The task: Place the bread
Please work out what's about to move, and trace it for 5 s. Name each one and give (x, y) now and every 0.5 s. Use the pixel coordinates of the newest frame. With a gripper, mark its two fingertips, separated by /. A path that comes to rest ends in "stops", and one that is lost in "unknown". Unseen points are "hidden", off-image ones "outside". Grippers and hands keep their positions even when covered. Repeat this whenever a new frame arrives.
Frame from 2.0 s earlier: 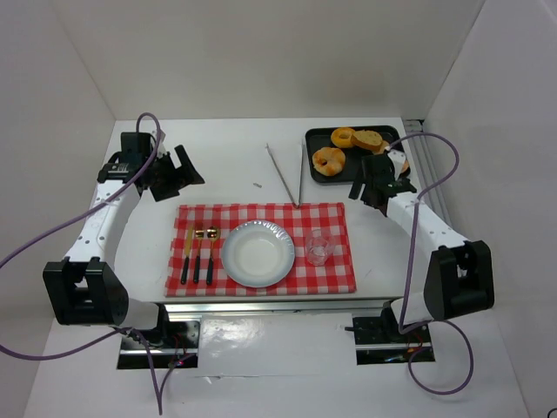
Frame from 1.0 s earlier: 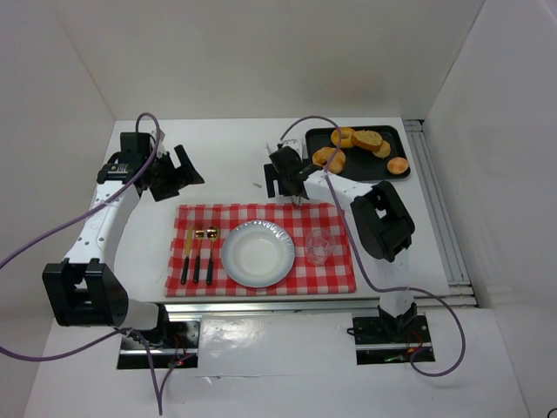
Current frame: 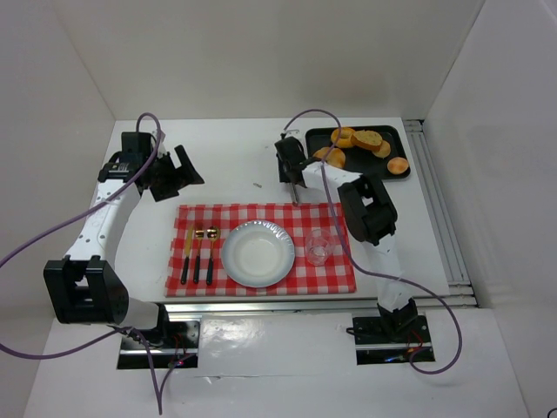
metal tongs: (290, 172) (312, 147) (361, 173) (355, 180) (349, 177) (329, 195) (292, 235) (294, 239) (334, 201) (390, 170) (394, 169)
large ring-shaped bread: (329, 161) (329, 161) (329, 161) (329, 161) (330, 160) (298, 181) (248, 223) (248, 245) stops
robot's right gripper: (285, 175)/(292, 175) (306, 143)/(315, 144) (366, 179)/(377, 184) (350, 181)/(365, 188) (342, 182)/(352, 186) (351, 162)/(358, 164) (288, 247)/(294, 245) (284, 253)/(301, 244) (325, 190)/(344, 191) (383, 175)/(398, 182) (386, 174)/(402, 182)

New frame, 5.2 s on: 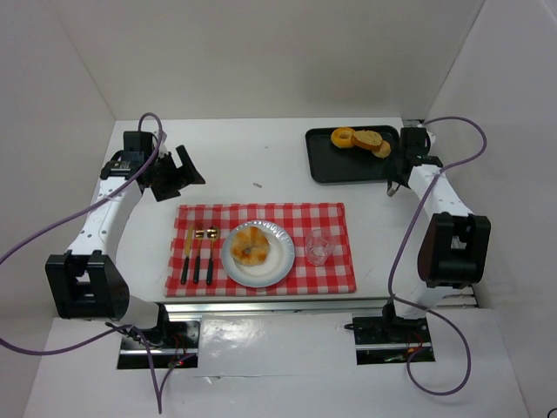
metal tongs: (395, 168) (394, 173) (396, 170) (395, 168) (390, 163) (369, 157) (334, 196) (310, 244) (311, 247) (311, 246) (313, 231)
small round bun: hidden hidden (398, 160) (393, 156) (384, 147) (352, 135) (302, 179) (269, 236) (270, 242) (272, 244) (273, 254)
robot's right gripper: (388, 174)/(404, 182) (388, 179)/(402, 186) (391, 177)/(398, 181) (393, 172)/(398, 174) (385, 165)/(390, 168) (366, 157)/(371, 159) (324, 190)/(329, 189) (306, 248)/(310, 246) (307, 253)/(311, 250) (306, 252)/(314, 247) (307, 240)/(317, 234)

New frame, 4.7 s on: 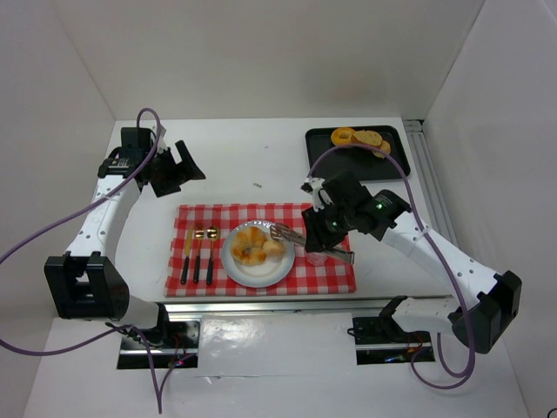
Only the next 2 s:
metal tongs: (311, 244) (313, 219) (299, 175) (288, 178) (287, 179)
robot's right gripper: (306, 249)/(314, 244) (310, 226)/(322, 221) (295, 179)/(307, 176) (279, 173)/(305, 169) (346, 142)/(376, 153)

